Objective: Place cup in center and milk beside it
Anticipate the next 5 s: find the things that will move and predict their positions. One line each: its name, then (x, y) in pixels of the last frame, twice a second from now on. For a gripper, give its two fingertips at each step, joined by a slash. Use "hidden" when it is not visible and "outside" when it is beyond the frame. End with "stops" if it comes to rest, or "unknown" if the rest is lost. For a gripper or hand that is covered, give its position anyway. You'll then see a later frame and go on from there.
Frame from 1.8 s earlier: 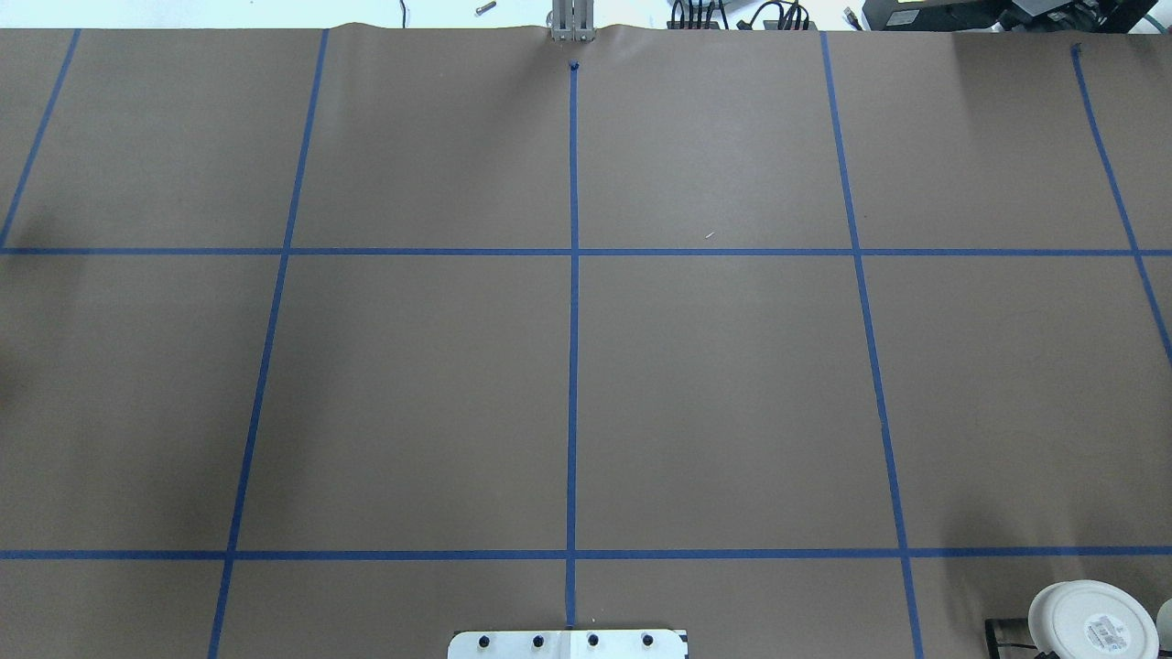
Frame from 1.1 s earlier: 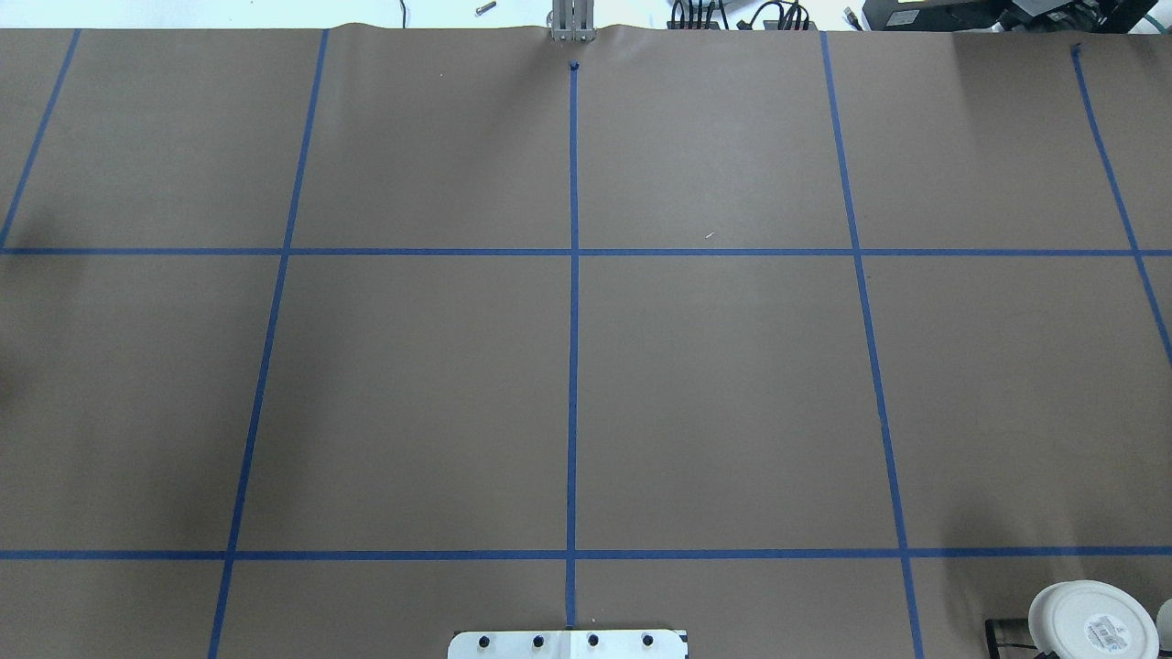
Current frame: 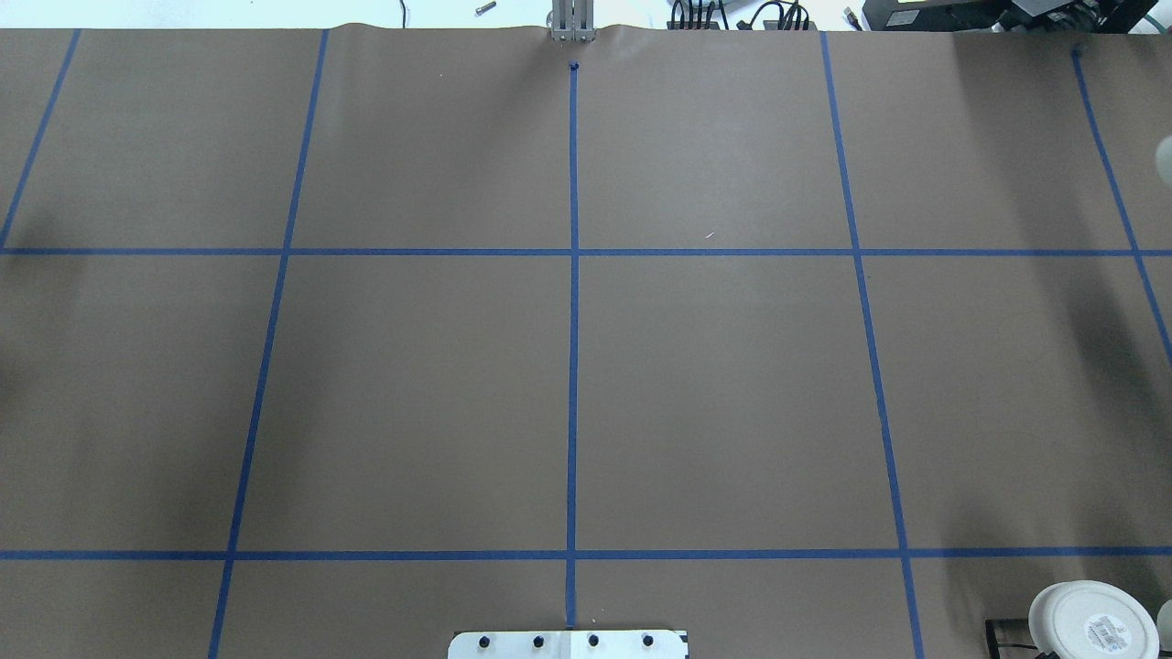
white mug: (1168, 159) (942, 124) (796, 167) (659, 219) (605, 246) stops
right gripper: outside (954, 106)/(967, 112) (822, 152)/(835, 158) (675, 203)/(689, 208) (616, 230)/(638, 234) (616, 201)/(671, 199) (691, 141)/(766, 137) (880, 117)/(951, 110) (1001, 122)/(1070, 117) (1021, 128)/(1090, 124) (1026, 131)/(1096, 127)

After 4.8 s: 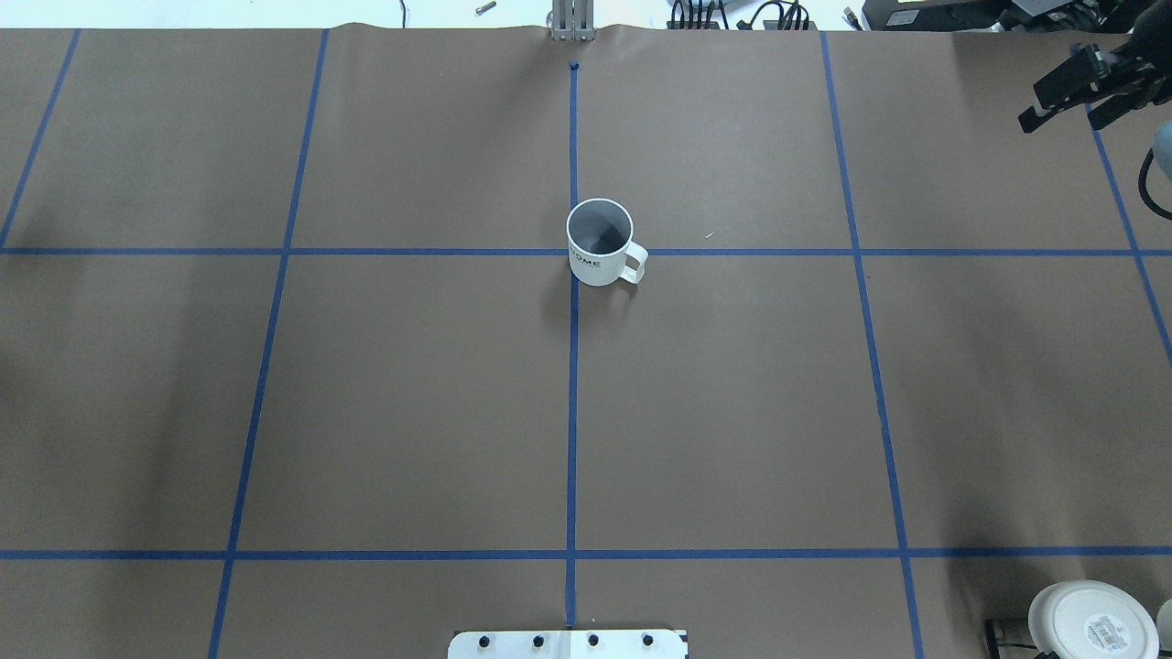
blue and white milk carton: hidden hidden hidden hidden hidden hidden hidden (39, 176) (244, 205) (414, 227) (456, 227)
left gripper: outside outside outside outside outside outside outside outside outside (356, 190)/(413, 184) (392, 190)/(460, 181)
right gripper: (1025, 130)/(1095, 126) (1027, 133)/(1096, 129) (1027, 134)/(1097, 130) (1026, 133)/(1095, 130) (1023, 133)/(1092, 129) (1020, 132)/(1090, 128) (1021, 133)/(1092, 129) (1024, 136)/(1095, 132) (1037, 151)/(1108, 147) (1048, 164)/(1119, 160) (1050, 167)/(1122, 164)

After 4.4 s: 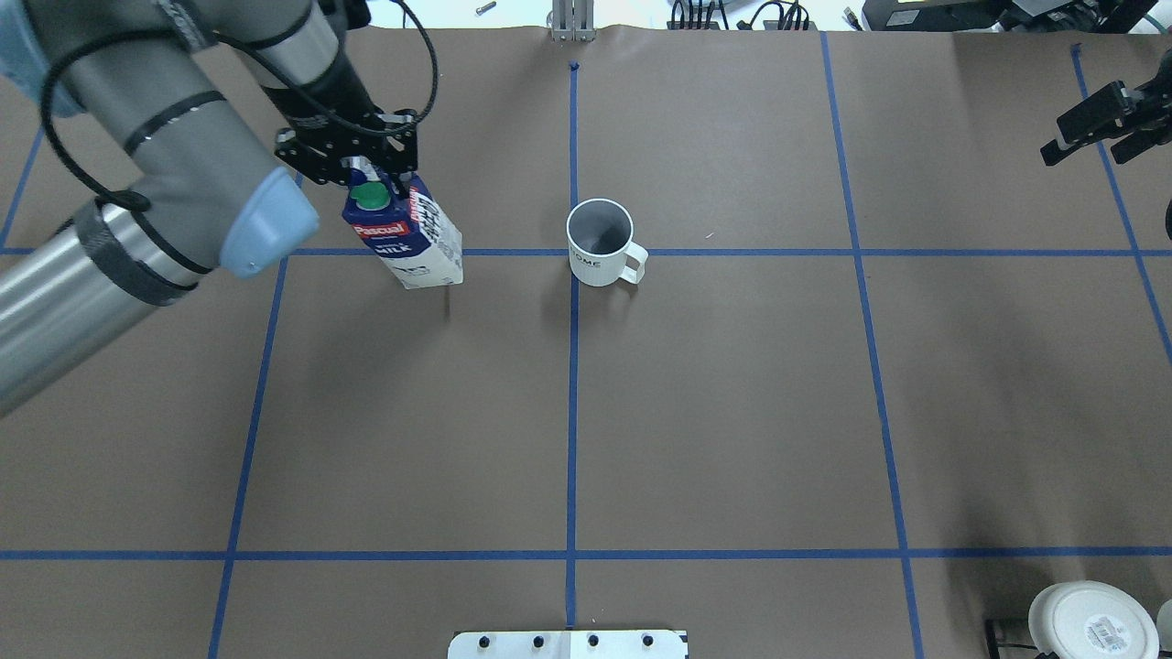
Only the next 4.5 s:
blue and white milk carton: (405, 227) (447, 227) (488, 227) (530, 227) stops
left gripper: (348, 190)/(403, 185) (384, 190)/(450, 182) (421, 190)/(496, 179) (457, 190)/(543, 176) outside outside outside outside outside outside
right gripper: (1048, 163)/(1119, 159) (1050, 167)/(1121, 163) (1052, 170)/(1124, 167) (1055, 174)/(1126, 170) (1090, 173)/(1143, 169) (1141, 171)/(1167, 167) outside outside outside outside

